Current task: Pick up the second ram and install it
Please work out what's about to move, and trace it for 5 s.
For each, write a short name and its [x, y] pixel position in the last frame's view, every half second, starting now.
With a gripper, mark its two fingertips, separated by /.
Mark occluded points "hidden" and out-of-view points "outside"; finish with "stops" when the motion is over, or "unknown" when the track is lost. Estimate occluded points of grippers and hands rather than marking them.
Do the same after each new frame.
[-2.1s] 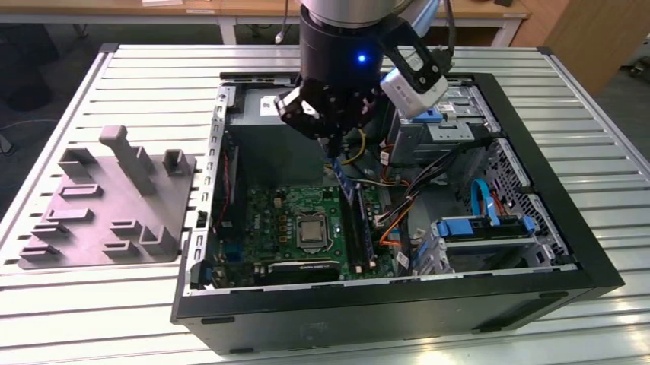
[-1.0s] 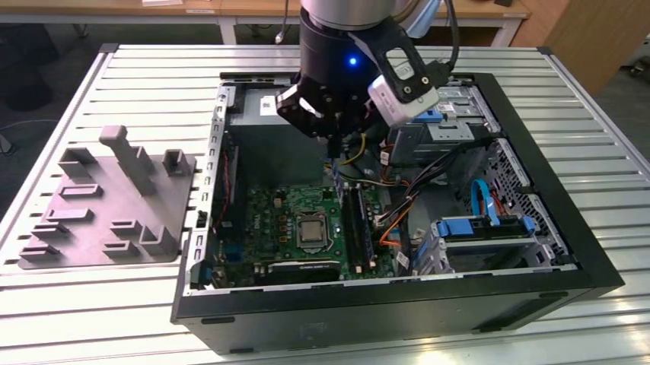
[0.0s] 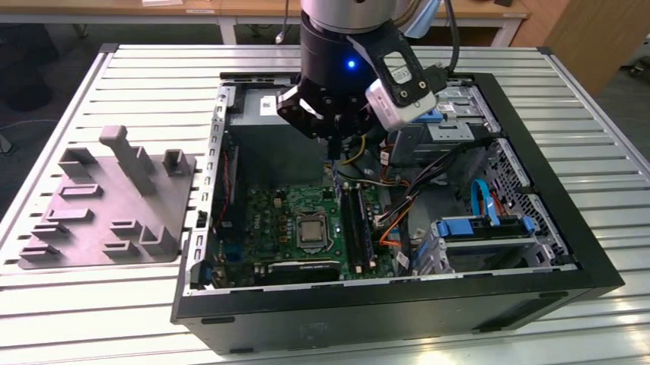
blue RAM stick: [336, 176] [339, 177] [343, 179] [346, 180] [349, 180] [353, 181] [358, 182] [359, 184] [358, 185] [358, 190] [357, 194]
gripper: [335, 161]/[334, 161] [336, 162]/[335, 162] [336, 163]/[335, 163] [339, 164]/[338, 164] [348, 164]/[347, 164] [352, 164]/[351, 164] [357, 165]/[356, 165] [357, 165]/[356, 165] [357, 170]/[356, 170] [356, 175]/[355, 176] [355, 181]/[354, 181]

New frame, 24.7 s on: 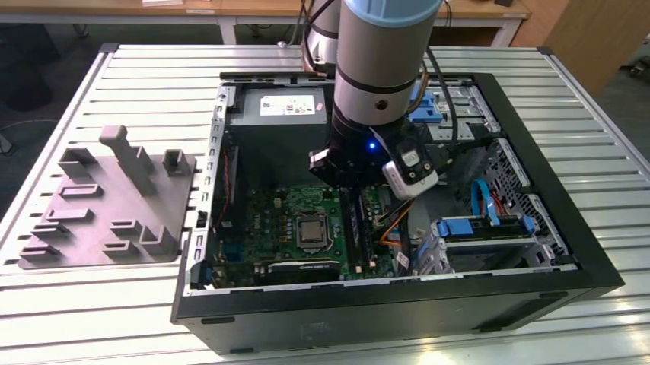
gripper: [357, 203]/[356, 203] [357, 203]/[356, 203] [357, 203]/[356, 203] [357, 204]/[356, 204] [357, 205]/[356, 205] [357, 206]/[356, 206] [357, 211]/[357, 211] [360, 213]/[359, 213] stops

